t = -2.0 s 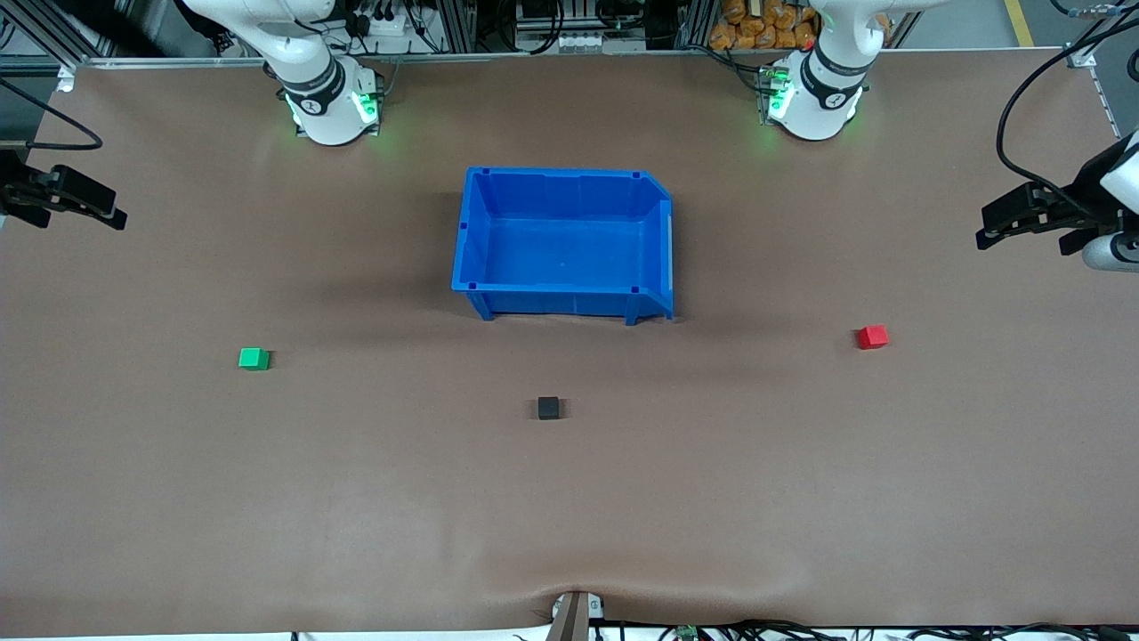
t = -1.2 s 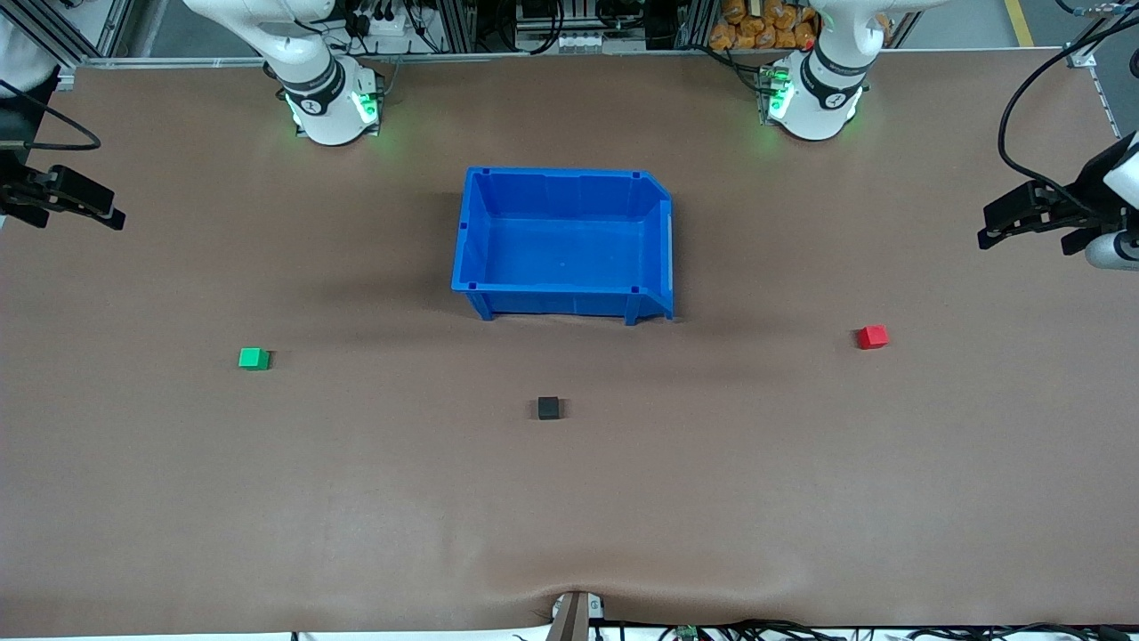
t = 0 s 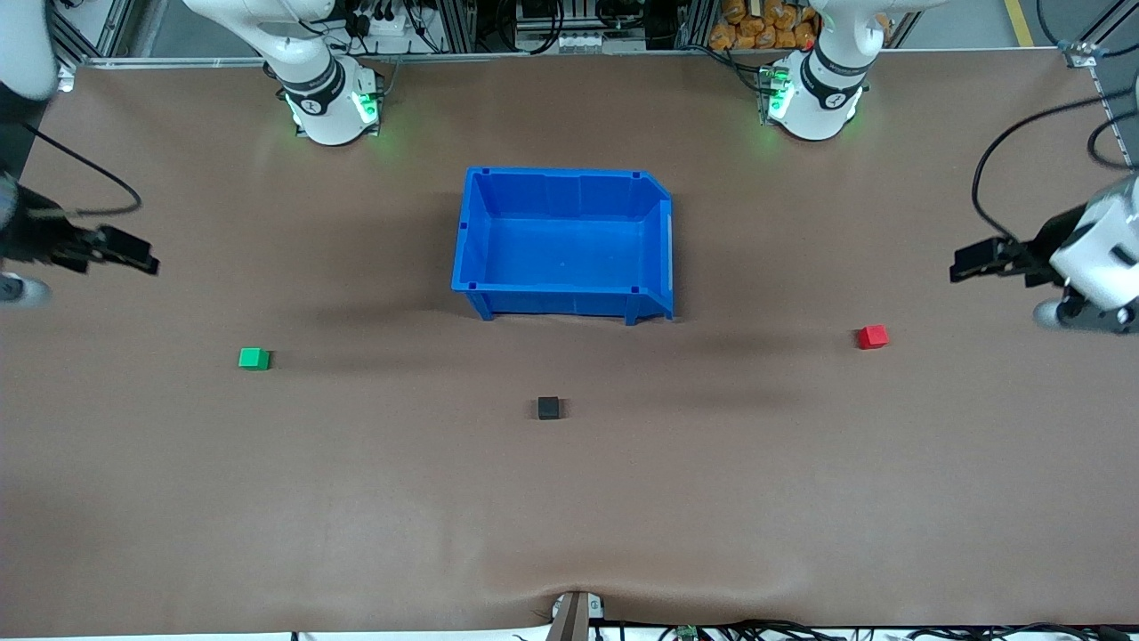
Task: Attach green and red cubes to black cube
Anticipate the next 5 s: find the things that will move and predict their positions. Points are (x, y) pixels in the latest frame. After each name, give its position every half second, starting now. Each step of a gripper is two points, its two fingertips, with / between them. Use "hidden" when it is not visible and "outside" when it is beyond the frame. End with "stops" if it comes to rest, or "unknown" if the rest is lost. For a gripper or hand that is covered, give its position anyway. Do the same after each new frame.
green cube: (254, 358) (254, 358) (254, 358) (254, 358) (254, 358) (254, 358) (254, 358) (255, 358) (256, 361) (253, 371) (251, 398)
robot's left gripper: (957, 279)/(1028, 283) (963, 291)/(1035, 294) (951, 307)/(1019, 309) (939, 335)/(1000, 336) (920, 343)/(975, 344) (890, 355)/(941, 356) (875, 353)/(925, 355) (865, 354)/(913, 355) (863, 351)/(906, 351) (860, 349)/(893, 350) (863, 348)/(886, 349)
robot's right gripper: (91, 268)/(156, 269) (161, 306)/(217, 304) (199, 336)/(250, 329) (216, 362)/(262, 353) (222, 362)/(266, 354) (228, 359)/(272, 358) (233, 357)/(277, 356) (236, 357)/(278, 355) (251, 356)/(269, 354) (243, 369)/(262, 362) (232, 406)/(248, 391)

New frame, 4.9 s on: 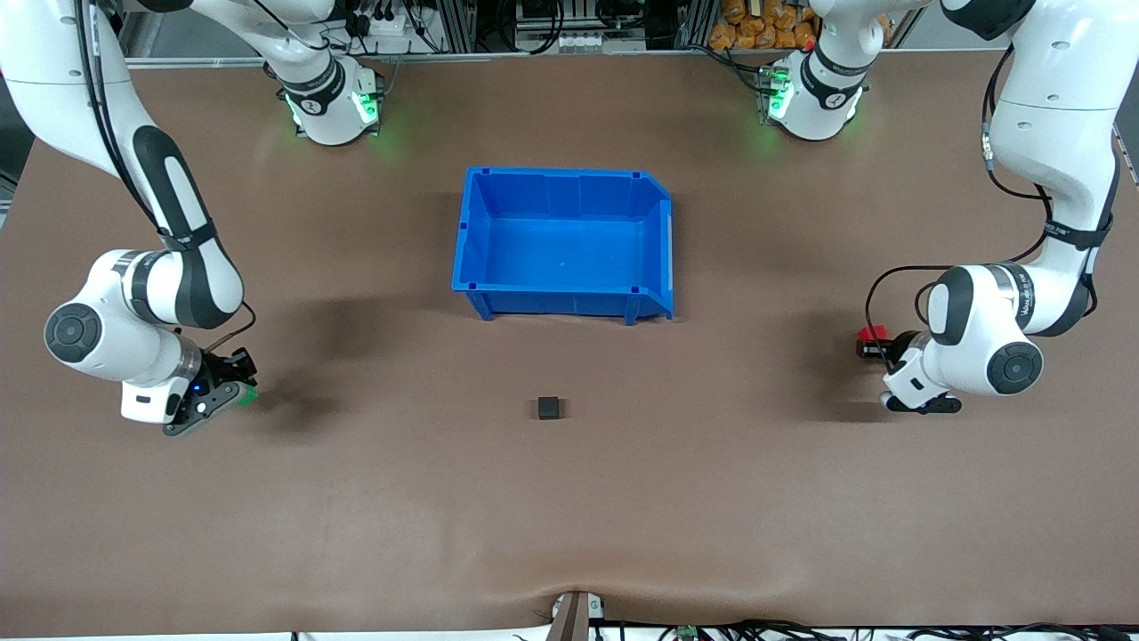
green cube: (246, 392) (266, 416) hidden hidden hidden hidden hidden hidden hidden hidden hidden
red cube: (872, 337) (872, 337) (872, 350) (860, 363) (812, 390) (755, 431) (698, 435) (657, 430) (624, 428) (599, 425) (584, 419)
robot's left gripper: (862, 348)/(888, 349) (864, 349)/(883, 348) (866, 351)/(885, 351) (853, 378)/(873, 376) (805, 395)/(821, 384) (755, 452)/(765, 436) (702, 449)/(707, 429) (662, 442)/(665, 422) (630, 439)/(633, 419) (604, 436)/(607, 417) (590, 430)/(594, 411)
robot's right gripper: (232, 395)/(250, 383) (242, 429)/(255, 409) (324, 432)/(330, 410) (389, 433)/(393, 411) (368, 440)/(372, 418) (414, 434)/(416, 413) (472, 422)/(474, 401) (507, 409)/(510, 389) (519, 409)/(522, 390) (522, 421)/(528, 383) (505, 421)/(515, 374)

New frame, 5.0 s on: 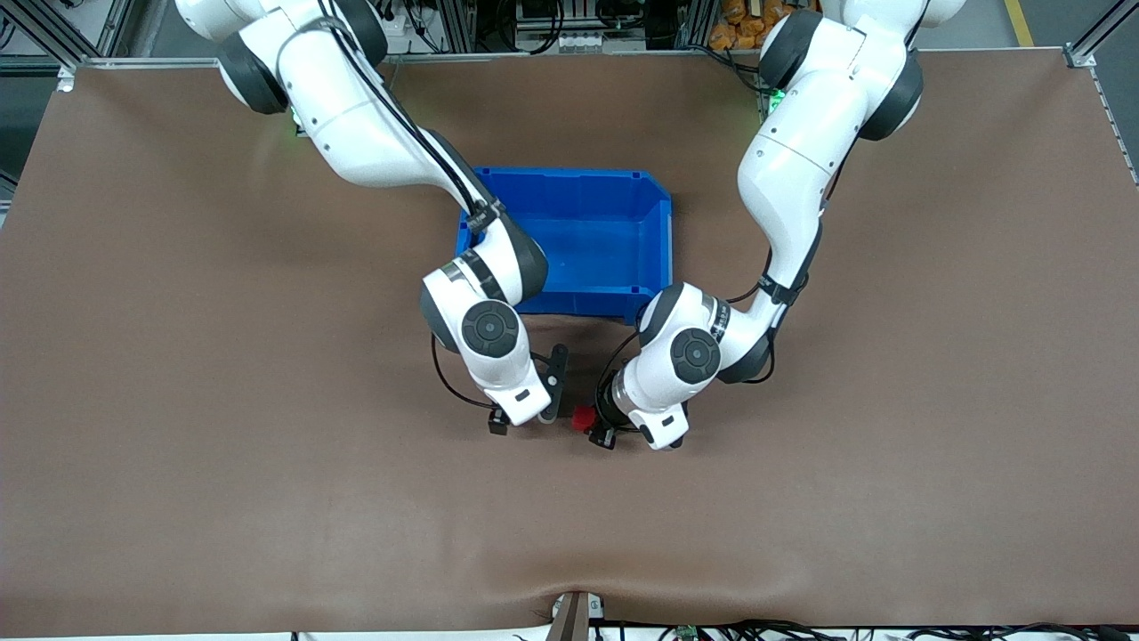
robot's left gripper: (590, 430)/(594, 411) (582, 427)/(586, 408) (574, 422)/(578, 403) (575, 431)/(580, 399) (599, 451)/(606, 402) (685, 456)/(706, 407) (791, 453)/(826, 410) (863, 437)/(908, 401) (904, 399)/(967, 388) (959, 304)/(1033, 306) (989, 213)/(1068, 218)
robot's right gripper: (504, 420)/(514, 374) (435, 417)/(454, 367) (338, 417)/(367, 366) (226, 398)/(268, 352) (130, 360)/(187, 324) (68, 279)/(142, 267) (40, 228)/(110, 232) (20, 224)/(95, 224) (36, 228)/(110, 226) (48, 233)/(120, 230) (54, 241)/(125, 237)

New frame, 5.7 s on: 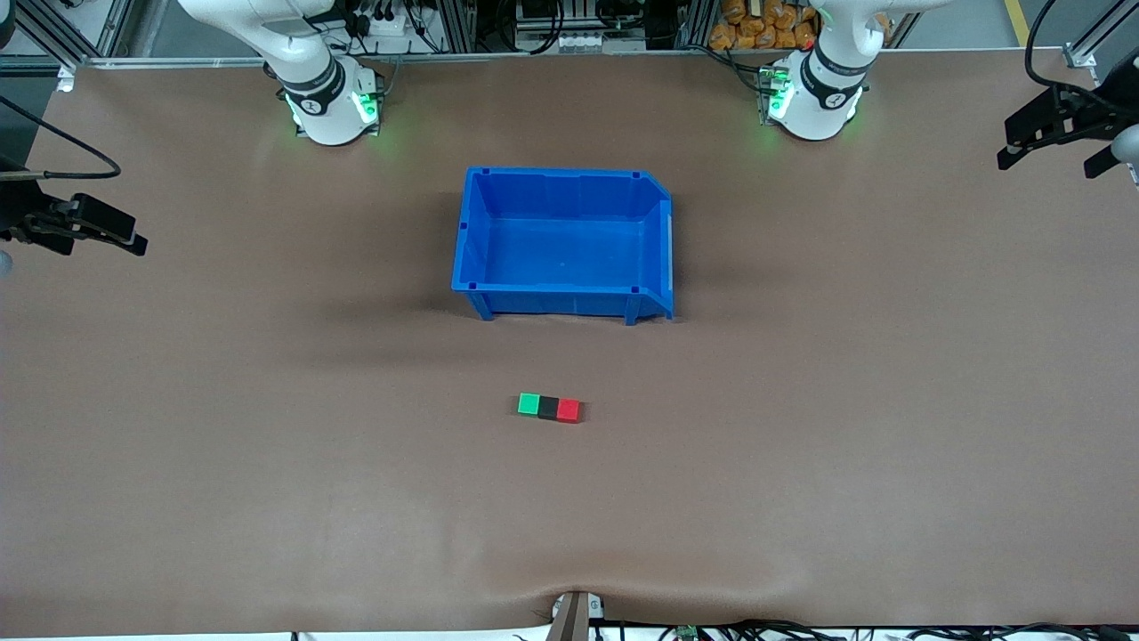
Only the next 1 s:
robot's left gripper: (1004, 168)/(1086, 174) (1002, 180)/(1084, 186) (996, 189)/(1077, 195)

